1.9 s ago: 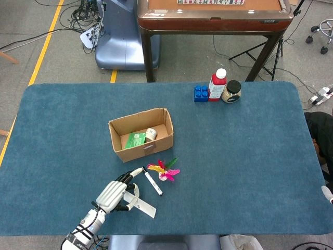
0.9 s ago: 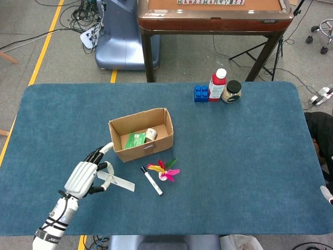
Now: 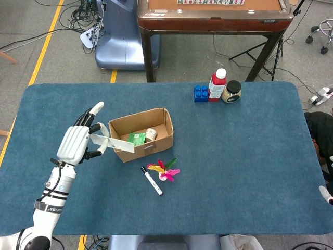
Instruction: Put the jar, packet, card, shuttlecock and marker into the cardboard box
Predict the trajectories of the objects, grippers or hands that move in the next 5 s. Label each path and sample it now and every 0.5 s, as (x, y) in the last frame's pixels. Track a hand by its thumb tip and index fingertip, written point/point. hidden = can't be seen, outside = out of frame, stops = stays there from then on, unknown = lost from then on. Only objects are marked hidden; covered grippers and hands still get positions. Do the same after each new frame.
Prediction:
white card: (112, 143) (131, 133) (139, 129) (143, 136) stops
left robot hand: (107, 140)/(108, 136) (125, 129)/(126, 126) (134, 124)/(135, 121) (135, 127)/(137, 113) (135, 139)/(132, 105) (126, 166)/(129, 137) (133, 190)/(140, 161) (141, 192)/(151, 167) (136, 188)/(144, 165) (132, 185)/(136, 162) (140, 183)/(144, 162)
right robot hand: (320, 187)/(331, 158) (320, 187)/(330, 158) (318, 187)/(328, 158) (317, 187)/(326, 158) (318, 187)/(328, 158) (321, 187)/(331, 158) (321, 186)/(331, 157) (329, 185)/(332, 157) outside outside outside

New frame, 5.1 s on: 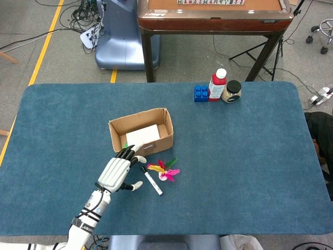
left robot hand: (142, 182)/(146, 161) (149, 179)/(152, 159) (151, 178)/(154, 158) (150, 178)/(154, 159) (144, 181)/(148, 160) (144, 183)/(146, 163) (148, 179)/(150, 163) (153, 176)/(152, 165) (152, 171)/(151, 165) (158, 170)/(153, 165) (157, 171)/(156, 165)

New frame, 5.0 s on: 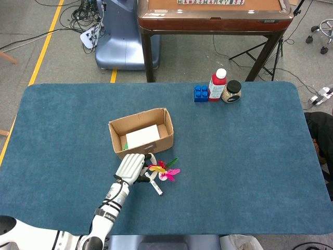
white card: (143, 136) (143, 136) (143, 136) (143, 136) (143, 136) (143, 136) (143, 136) (143, 136) (141, 138) (138, 142) (138, 142)
colourful feather shuttlecock: (164, 170) (164, 170) (163, 169) (161, 167) (162, 167) (159, 160) (150, 142) (142, 126) (143, 127) (154, 137) (154, 137)
left robot hand: (157, 171)/(156, 165) (157, 171)/(156, 164) (157, 170)/(155, 165) (157, 171)/(155, 167) (158, 172)/(156, 169) (155, 165)/(152, 162) (146, 146)/(143, 143) (139, 131)/(135, 127) (135, 132)/(132, 116) (135, 148)/(132, 109) (137, 168)/(142, 142)

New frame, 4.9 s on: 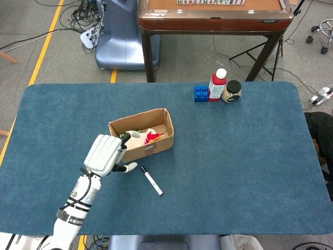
left robot hand: (136, 164)/(139, 136) (139, 186)/(152, 164) (137, 190)/(153, 173) (142, 194)/(155, 182) (147, 192)/(162, 181) (149, 189)/(164, 178) (150, 186)/(163, 176) (149, 186)/(162, 177) (150, 187)/(164, 179) (151, 187)/(165, 181) (150, 187)/(162, 183)

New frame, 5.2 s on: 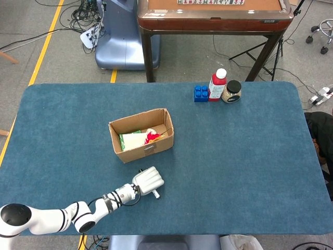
white marker with black cap: (150, 184) (152, 183) (152, 184) (151, 185) (147, 185) (143, 185) (140, 184) (135, 181) (123, 179) (117, 170) (117, 150)
left robot hand: (149, 187)/(160, 183) (152, 187)/(166, 182) (152, 188)/(166, 184) (150, 188)/(161, 185) (146, 187)/(155, 184) (142, 186)/(151, 184) (139, 186)/(149, 183) (135, 183)/(147, 180) (123, 182)/(137, 179) (117, 173)/(131, 169) (117, 154)/(130, 149)

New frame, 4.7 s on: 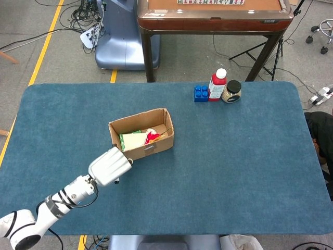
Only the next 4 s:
white marker with black cap: (116, 164) (118, 141) (124, 137) (125, 132) (137, 145) stops
left robot hand: (116, 167)/(130, 163) (119, 145)/(130, 139) (132, 147)/(142, 130) (134, 144)/(146, 119) (126, 148)/(140, 115) (101, 161)/(115, 128) (71, 177)/(81, 145) (39, 197)/(40, 163) (26, 205)/(23, 171)

